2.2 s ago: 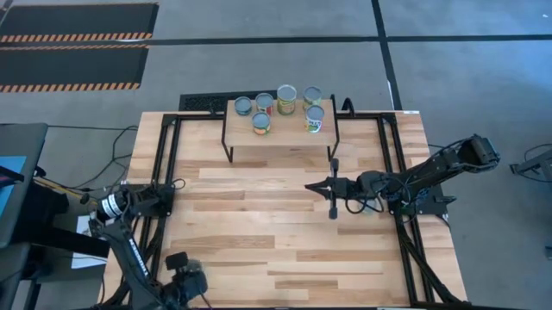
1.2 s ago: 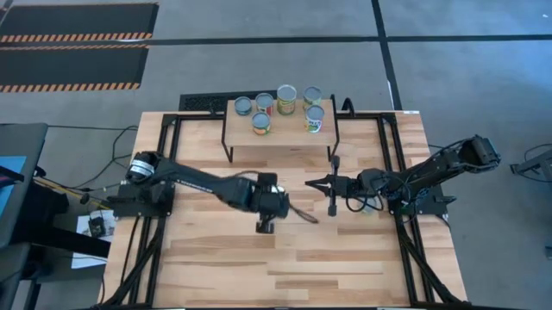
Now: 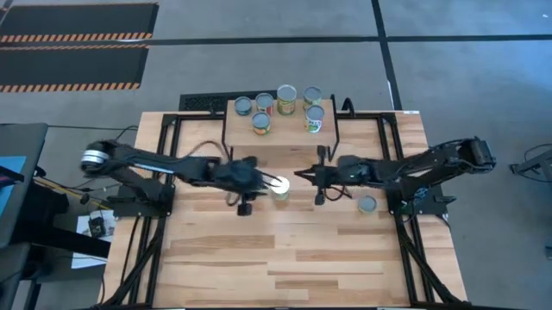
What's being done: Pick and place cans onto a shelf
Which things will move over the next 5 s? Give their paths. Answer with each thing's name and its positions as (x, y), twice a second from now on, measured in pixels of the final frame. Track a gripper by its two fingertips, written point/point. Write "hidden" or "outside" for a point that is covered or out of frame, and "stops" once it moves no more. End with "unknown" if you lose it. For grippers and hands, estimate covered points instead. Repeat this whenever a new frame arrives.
tall yellow-green can: (279, 188) (279, 188) (278, 186) (286, 173) (287, 127) (290, 121) stops
robot's left gripper: (268, 189)/(267, 194) (240, 181)/(240, 182) (233, 178)/(233, 179) stops
robot's right gripper: (295, 173)/(295, 172) (283, 194)/(283, 185) (282, 193)/(282, 186) (284, 184)/(284, 184) (284, 133)/(284, 133) (288, 125)/(288, 125) (288, 126)/(288, 125) (287, 124)/(288, 120) (293, 148)/(293, 147) (315, 207)/(315, 207) (358, 207)/(359, 204)

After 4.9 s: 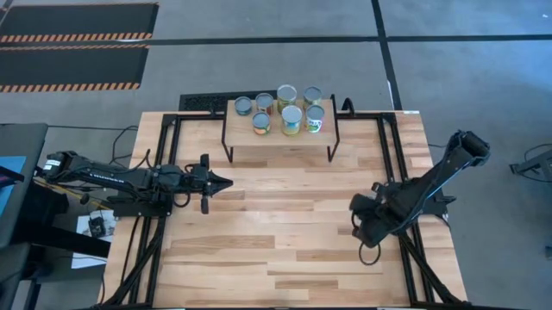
short yellow can: hidden hidden hidden hidden hidden hidden hidden (260, 190) (260, 190) (259, 190) (253, 181)
robot's left gripper: (233, 182)/(233, 183) (233, 182)/(233, 183) (233, 182)/(233, 183) (233, 182)/(233, 183) (233, 182)/(233, 183) (233, 183)/(233, 184) (234, 187)/(234, 188) (244, 198)/(244, 199) (258, 199)/(258, 200) (260, 193)/(261, 198) (257, 192)/(257, 192)
robot's right gripper: (355, 209)/(356, 208) (359, 205)/(364, 198) (358, 206)/(362, 202) (331, 204)/(331, 203) (281, 201)/(281, 201) (261, 196)/(261, 196) (260, 197)/(259, 191) (272, 204)/(272, 203) (297, 206)/(298, 205) (303, 207)/(303, 206) (303, 207)/(303, 206)

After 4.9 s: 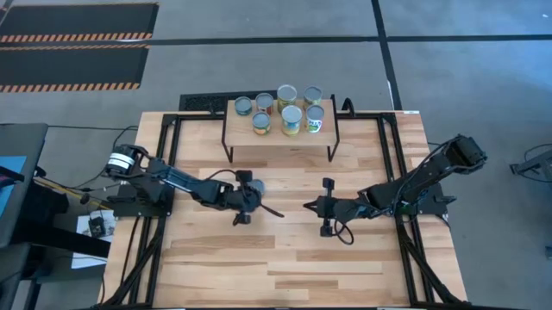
short yellow can: (256, 189) (241, 152) (235, 123) (241, 124) stops
robot's left gripper: (258, 194)/(258, 195) (246, 159)/(246, 159) (240, 128)/(240, 128) (246, 128)/(246, 129) (245, 128)/(245, 128) (249, 128)/(249, 128) (247, 129)/(247, 129) (245, 126)/(246, 128) (246, 125)/(247, 127) (259, 162)/(259, 162) (247, 180)/(247, 180)
robot's right gripper: (303, 207)/(303, 206) (303, 207)/(303, 206) (303, 207)/(303, 206) (303, 207)/(303, 206) (303, 207)/(303, 206) (303, 207)/(303, 206) (303, 207)/(303, 206) (303, 207)/(303, 206) (303, 207)/(303, 206) (305, 203)/(305, 203) (321, 191)/(321, 191)

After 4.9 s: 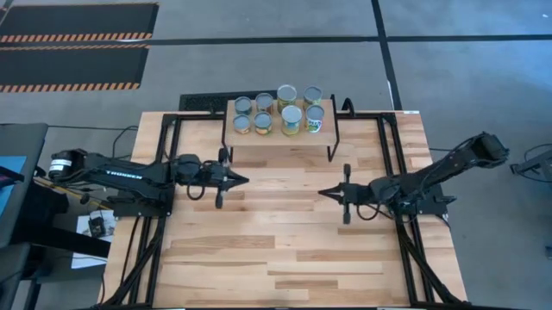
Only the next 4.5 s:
robot's left gripper: (250, 179)/(250, 179) (235, 180)/(235, 181) (222, 175)/(222, 175) (215, 170)/(215, 170) stops
robot's right gripper: (317, 193)/(317, 193) (336, 181)/(336, 181) (348, 175)/(348, 175) (345, 169)/(345, 169) (345, 162)/(346, 160) stops

